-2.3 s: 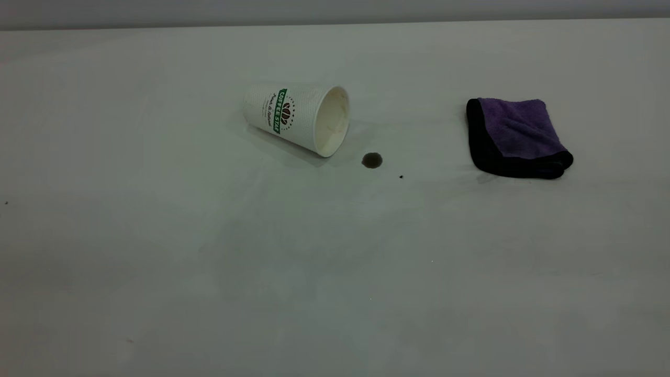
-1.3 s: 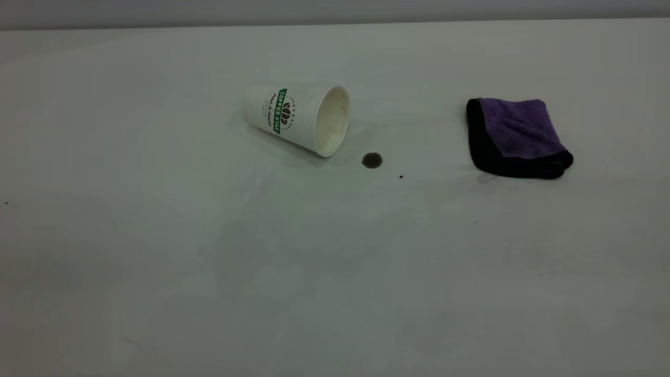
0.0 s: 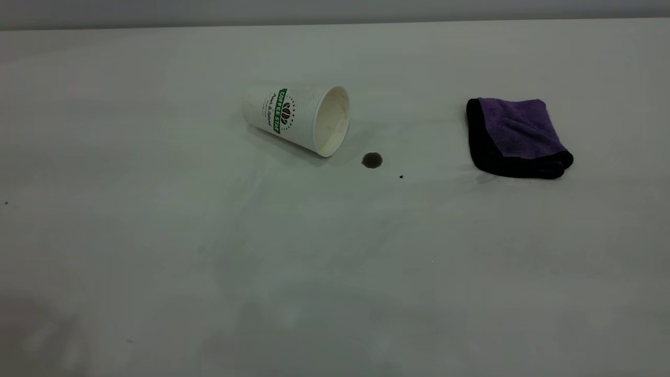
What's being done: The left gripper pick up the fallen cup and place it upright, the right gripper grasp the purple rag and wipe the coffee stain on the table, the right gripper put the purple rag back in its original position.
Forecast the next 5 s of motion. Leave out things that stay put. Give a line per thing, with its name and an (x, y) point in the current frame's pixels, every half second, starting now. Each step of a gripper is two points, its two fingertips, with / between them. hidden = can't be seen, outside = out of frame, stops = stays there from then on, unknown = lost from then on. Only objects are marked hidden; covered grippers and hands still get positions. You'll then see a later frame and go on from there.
white paper cup: (299, 118) (299, 118) (299, 118) (299, 118) (299, 118) (299, 118) (284, 112) (258, 88) (233, 94) (235, 104) (245, 107)
robot's left gripper: outside (29, 14)/(80, 20) (208, 54)/(254, 74) (301, 50)/(342, 75) (303, 68)/(343, 91) (297, 86)/(333, 110) (284, 88)/(304, 101) (235, 57)/(236, 58) (206, 68)/(206, 68) (202, 92)/(203, 92) (207, 89)/(223, 89)

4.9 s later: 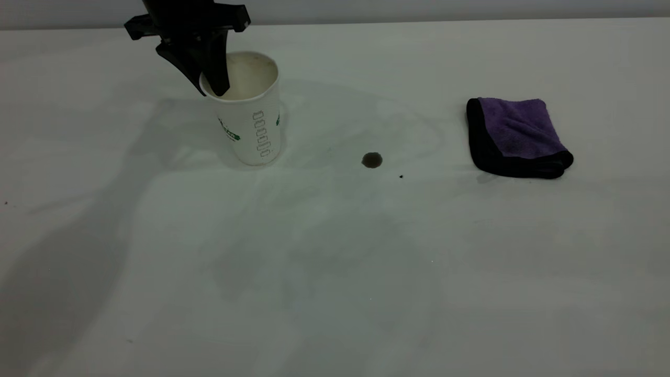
robot's left gripper: (208, 89)/(221, 89) (198, 80)/(223, 81) outside outside outside outside outside outside outside stops

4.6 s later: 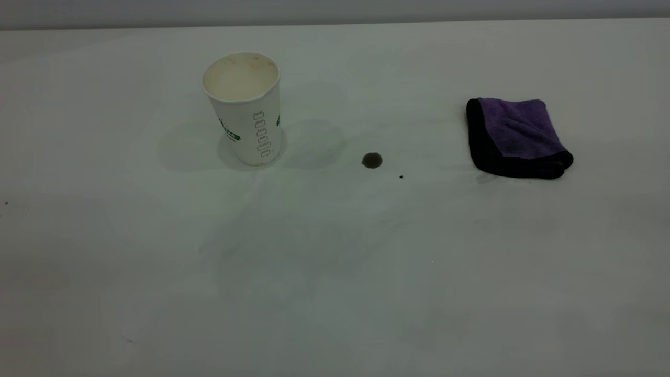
purple rag with black trim: (516, 139) (516, 139) (516, 139) (516, 139) (516, 139) (506, 137) (454, 132) (371, 144) (334, 226) (360, 198) (473, 160)
robot's right gripper: outside outside (580, 91)/(622, 73) (503, 122)/(533, 103) (499, 125)/(524, 105) (520, 135)/(538, 120) (450, 128)/(451, 126) (376, 140)/(377, 139) (333, 222)/(335, 221) (342, 204)/(344, 202) (491, 140)/(493, 139)

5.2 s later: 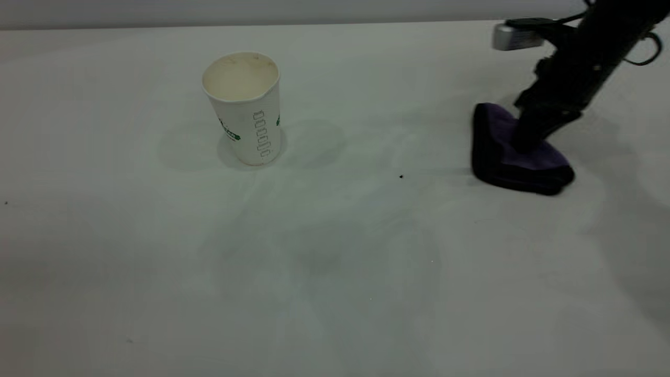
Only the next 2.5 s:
robot's right gripper: (521, 141)/(525, 140) (530, 15)/(555, 15) outside outside outside outside

